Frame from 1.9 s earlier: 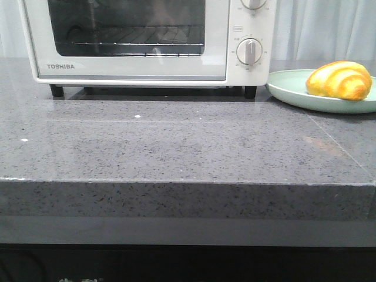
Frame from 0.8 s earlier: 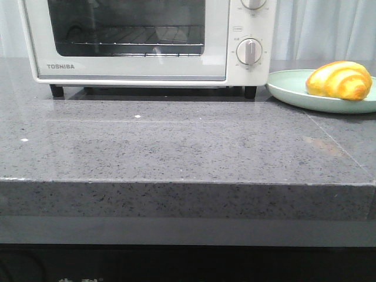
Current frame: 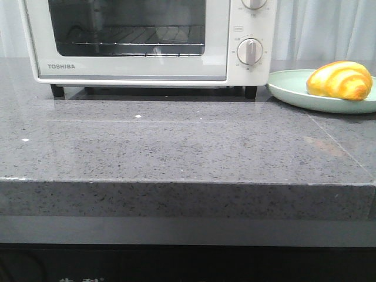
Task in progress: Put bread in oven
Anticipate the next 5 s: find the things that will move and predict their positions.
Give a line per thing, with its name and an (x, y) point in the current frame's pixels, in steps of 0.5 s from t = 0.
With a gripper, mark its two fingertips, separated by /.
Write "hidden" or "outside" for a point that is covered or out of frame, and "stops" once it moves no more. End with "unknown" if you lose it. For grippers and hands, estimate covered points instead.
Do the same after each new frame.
oven door with glass window: (127, 33) (127, 33) (127, 33) (127, 33) (124, 41) (118, 74) (119, 100) stops
robot's left gripper: outside outside outside outside outside (95, 95)/(95, 95) (79, 31)/(79, 31) outside stops
robot's right gripper: outside outside outside outside outside outside outside outside outside outside (350, 53)/outside

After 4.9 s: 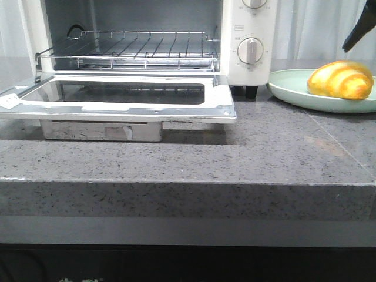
yellow croissant: (340, 80) (338, 81) (334, 82) (329, 69) (324, 56) (258, 40) (176, 23) (142, 21) (143, 25) (147, 26) (147, 32)
robot's right gripper: (352, 45)/outside (340, 65)/(372, 84) (338, 69)/(359, 83) (359, 17)/outside (362, 31)/outside (226, 31)/(253, 57) (152, 7)/(180, 31) outside/(177, 7) (147, 6)/(166, 23) (150, 14)/(169, 31) (145, 4)/(173, 29)

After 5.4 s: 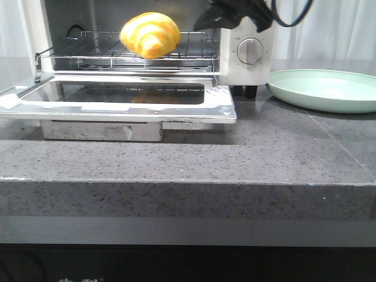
robot's right gripper: outside/(191, 21) outside outside outside stops

